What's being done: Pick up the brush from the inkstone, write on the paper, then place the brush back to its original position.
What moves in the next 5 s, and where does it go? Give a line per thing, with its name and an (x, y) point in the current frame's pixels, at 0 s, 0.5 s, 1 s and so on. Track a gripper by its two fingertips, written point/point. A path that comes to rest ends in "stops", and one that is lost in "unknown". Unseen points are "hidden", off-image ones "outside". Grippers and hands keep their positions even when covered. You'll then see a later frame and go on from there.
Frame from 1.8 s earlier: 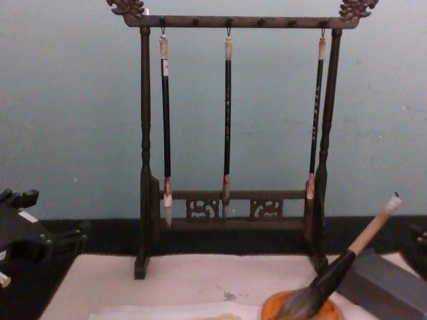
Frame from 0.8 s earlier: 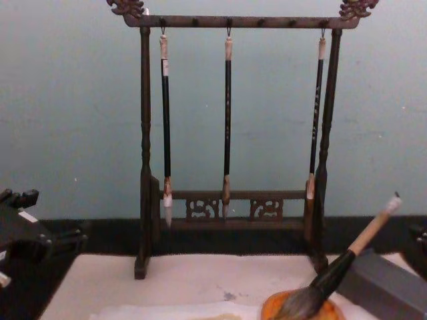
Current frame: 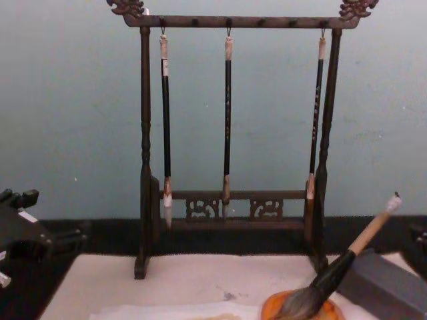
right gripper: (414, 232)/(426, 212) (412, 229)/(426, 211) (409, 219)/(426, 207) (399, 206)/(426, 203) (385, 201)/(423, 203) (377, 193)/(415, 201) (374, 191)/(412, 200) (367, 201)/(404, 209) (357, 202)/(394, 210) (352, 201)/(389, 209) (350, 200)/(388, 208)

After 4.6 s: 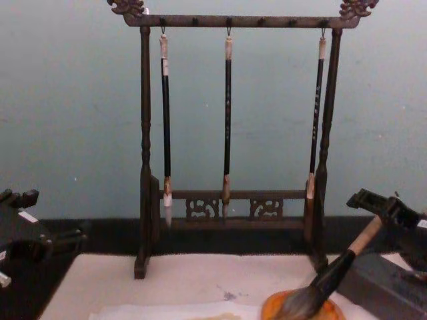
large calligraphy brush with wooden handle: (339, 266) (339, 266) (339, 266) (339, 266) (338, 264) (337, 254) (336, 245) (335, 235) (327, 217) (319, 198) (295, 189)
right gripper: (351, 201)/(388, 209) (350, 199)/(388, 208) (350, 200)/(388, 208) (354, 205)/(387, 207) (364, 215)/(380, 211) (362, 201)/(379, 197) (360, 187)/(378, 183) (358, 173)/(377, 169) (341, 150)/(361, 148) (322, 127)/(343, 128) (290, 119)/(311, 120)

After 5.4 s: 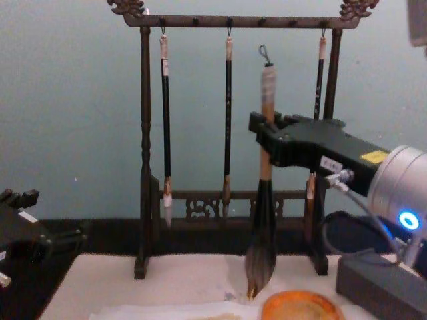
large calligraphy brush with wooden handle: (265, 188) (251, 205) (246, 217) (246, 223) (251, 230) (259, 225) (268, 219) (291, 192) (322, 205) (345, 223) (349, 236)
right gripper: (254, 121)/(276, 120) (236, 141)/(257, 138) (227, 154)/(249, 150) (226, 161)/(248, 156) (230, 168)/(254, 162) (239, 164)/(263, 158) (250, 157)/(274, 151) (286, 127)/(310, 127) (334, 138)/(357, 139) (368, 159)/(390, 160) (379, 176)/(398, 176)

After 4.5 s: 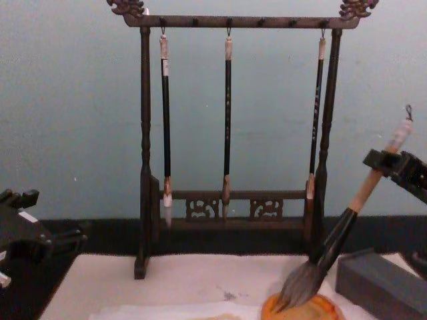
large calligraphy brush with wooden handle: (344, 222) (349, 235) (352, 246) (353, 253) (356, 256) (358, 258) (359, 259) (362, 261) stops
right gripper: (368, 158)/(389, 159) (378, 175)/(398, 175) (385, 190)/(403, 190) (387, 200)/(406, 199) (391, 203)/(410, 202) (394, 207)/(412, 205) (391, 202)/(419, 212) (385, 194)/(423, 219) (383, 192)/(424, 220) (394, 197)/(425, 223) (405, 202)/(426, 227)

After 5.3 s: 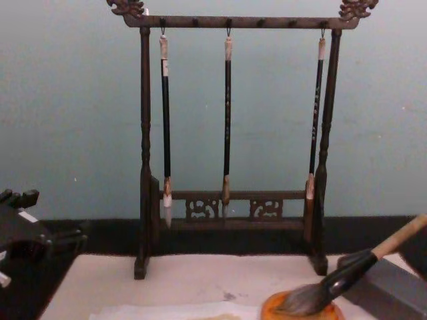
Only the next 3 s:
right gripper: outside (415, 210)/(426, 217) (398, 229)/(426, 217) (394, 233)/(426, 217) stops

